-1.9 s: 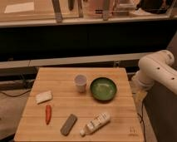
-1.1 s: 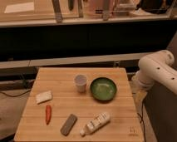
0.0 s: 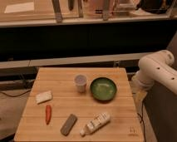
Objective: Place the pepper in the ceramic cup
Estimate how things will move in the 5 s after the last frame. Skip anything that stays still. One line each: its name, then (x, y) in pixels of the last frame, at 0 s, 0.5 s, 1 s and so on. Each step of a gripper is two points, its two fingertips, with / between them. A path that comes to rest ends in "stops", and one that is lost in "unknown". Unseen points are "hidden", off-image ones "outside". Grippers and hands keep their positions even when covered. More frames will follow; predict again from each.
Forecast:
robot's right gripper: (137, 102)/(132, 82) (137, 102)/(132, 82) (132, 102)/(126, 81) (123, 101)/(116, 81) (115, 100)/(106, 80) (108, 99)/(97, 80) (103, 98)/(91, 80) (95, 99)/(81, 82) (88, 101)/(72, 86) (82, 102)/(65, 89) (78, 103)/(60, 91)

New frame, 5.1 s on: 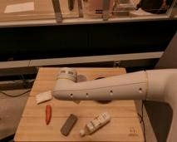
robot's right gripper: (76, 103)/(58, 92) (72, 103)/(56, 95) (68, 104)/(51, 98) (66, 105)/(48, 99) (59, 104)/(52, 102) (57, 105)/(51, 103) (60, 106)/(43, 104) (58, 108)/(35, 106) (52, 110)/(34, 109) (47, 111)/(33, 110) (51, 112)/(28, 111)

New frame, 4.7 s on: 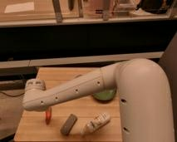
robot's right gripper: (50, 112)/(30, 110) (51, 113)/(28, 111) (45, 114)/(28, 112) (48, 115)/(24, 112) (47, 116)/(25, 112) (44, 117)/(26, 113) (45, 117)/(24, 113) (39, 118)/(29, 115) (44, 119)/(25, 114) (43, 119)/(26, 114) (40, 119)/(27, 114)

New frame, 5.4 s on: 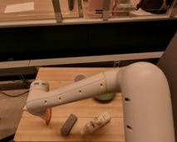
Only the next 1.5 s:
robot's right gripper: (45, 120)/(23, 112) (44, 118)/(24, 110) (42, 115)/(27, 108) (43, 113)/(29, 107)

